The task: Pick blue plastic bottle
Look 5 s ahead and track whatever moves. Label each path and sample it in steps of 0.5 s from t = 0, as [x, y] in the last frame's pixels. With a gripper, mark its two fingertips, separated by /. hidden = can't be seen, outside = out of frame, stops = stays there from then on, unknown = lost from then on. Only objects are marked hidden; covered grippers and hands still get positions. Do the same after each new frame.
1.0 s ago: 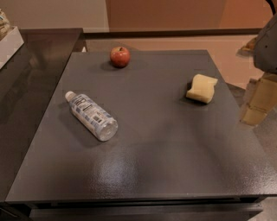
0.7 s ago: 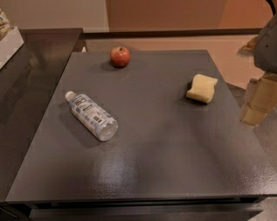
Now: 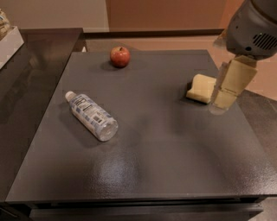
blue-labelled plastic bottle: [92, 116] [92, 116] [92, 116] [92, 116] [92, 116] [92, 116] [92, 116] [92, 116] [92, 116] [98, 111] [104, 100]
robot gripper: [216, 113]/[214, 45] [179, 105]/[185, 42] [139, 101]/[154, 44] [115, 100]/[140, 52] [91, 100]/[126, 59] [71, 102]/[115, 66] [61, 109]/[113, 73] [64, 116]/[114, 81] [72, 121]/[113, 91] [83, 117]/[108, 97] [90, 107]/[110, 89]

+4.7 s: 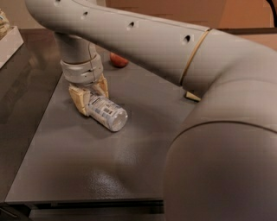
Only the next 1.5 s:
blue-labelled plastic bottle: [100, 109] [105, 95] [113, 76] [117, 56]
robot gripper: [86, 115]/[106, 98] [91, 103]/[112, 85] [100, 84]/[119, 65] [105, 65]/[125, 45]

